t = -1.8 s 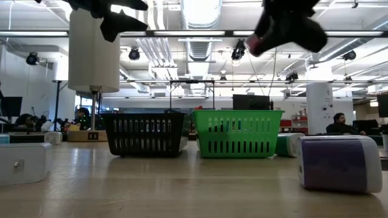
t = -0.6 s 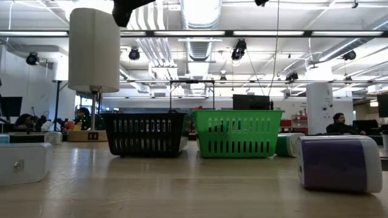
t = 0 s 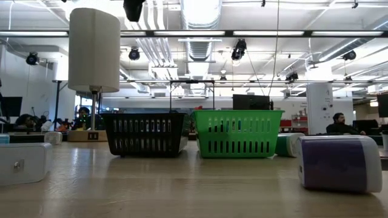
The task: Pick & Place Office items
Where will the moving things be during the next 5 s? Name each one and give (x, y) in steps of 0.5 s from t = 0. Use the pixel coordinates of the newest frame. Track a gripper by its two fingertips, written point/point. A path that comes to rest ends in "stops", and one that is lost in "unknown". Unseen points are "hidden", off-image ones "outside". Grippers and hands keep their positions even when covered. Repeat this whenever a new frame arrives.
robot's left gripper: outside outside outside outside outside outside outside outside outside outside (164, 26)/(162, 16)
robot's right gripper: outside outside outside outside outside outside outside outside outside outside (212, 3)/outside

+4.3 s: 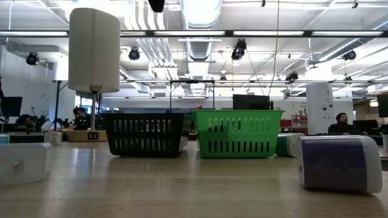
pink charger: hidden hidden (145, 52) (144, 88) (148, 102) (152, 114) hidden hidden hidden hidden hidden
robot's left gripper: outside (170, 2)/outside (154, 54)/(153, 45) (158, 91)/(159, 83) (164, 120)/(166, 114) (159, 120)/(161, 106) (173, 73)/(170, 54) (133, 40)/(129, 27) (83, 76)/(81, 63) (25, 97)/(22, 79) (22, 114)/(17, 97)
robot's right gripper: outside outside (223, 16)/(226, 19) (226, 43)/(231, 45) (228, 43)/(233, 46) (229, 44)/(233, 46) (228, 44)/(232, 45) (221, 36)/(224, 36) (214, 26)/(218, 25) stops

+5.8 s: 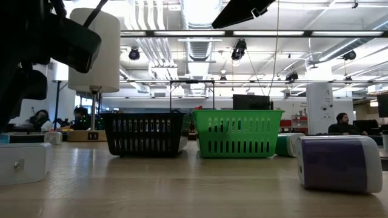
light blue charger: (1, 144) (1, 144) (1, 144) (2, 144) (5, 144) (10, 138) (30, 93) (75, 47) (110, 58) (144, 84) (151, 92)
robot's left gripper: outside outside outside outside outside outside (29, 105)/(22, 99) (70, 54)/(66, 43) (119, 64)/(119, 55) (143, 92)/(143, 87) (149, 103)/(149, 99)

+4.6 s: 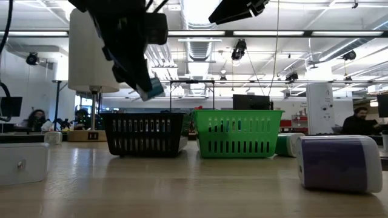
light blue charger: (150, 89) (151, 92) (154, 99) (166, 115) stops
robot's left gripper: (148, 96)/(148, 91) (149, 102)/(150, 98) (149, 103)/(150, 98) (148, 101)/(148, 92) (146, 99)/(144, 87) (100, 49)/(89, 23) outside outside (30, 31)/outside (59, 61)/(8, 62) (49, 105)/outside
robot's right gripper: (210, 21)/(216, 23) (210, 21)/(216, 23) (211, 23)/(217, 25) (211, 23)/(216, 25) (214, 26)/(218, 29) outside outside outside outside outside outside

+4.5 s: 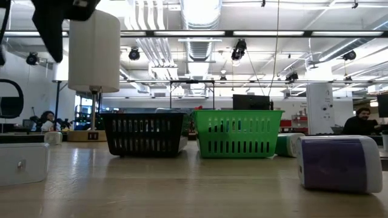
white charger: (17, 164) (17, 164) (17, 164) (18, 162) (19, 157) (21, 151) (106, 62) (177, 2) hidden (150, 31) (152, 57)
robot's left gripper: (59, 61)/(8, 62) (49, 105)/outside (36, 108)/outside (49, 142)/outside (46, 172)/outside (48, 152)/outside (129, 71)/(92, 78) outside (172, 4)/(171, 7) (146, 45)/(146, 44) (152, 65)/(152, 63)

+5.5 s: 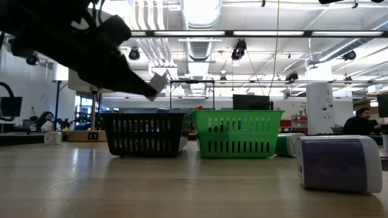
purple charger: (339, 164) (339, 164) (339, 164) (339, 164) (339, 164) (339, 164) (339, 164) (339, 164) (339, 164) (343, 166) (347, 169)
robot's left gripper: (154, 93)/(154, 92) (155, 107)/(155, 106) (164, 90)/(160, 77) outside (160, 38)/(114, 2) (128, 11)/outside (125, 15)/(106, 0) (109, 39)/(91, 32) (107, 41)/(89, 34) (106, 42)/(88, 35) (104, 43)/(86, 37)
robot's right gripper: outside/(322, 1) outside/(323, 10) outside/(324, 13) outside outside outside outside/(378, 119) (320, 24)/(289, 76) (341, 61)/(312, 103) (346, 96)/(322, 131) outside

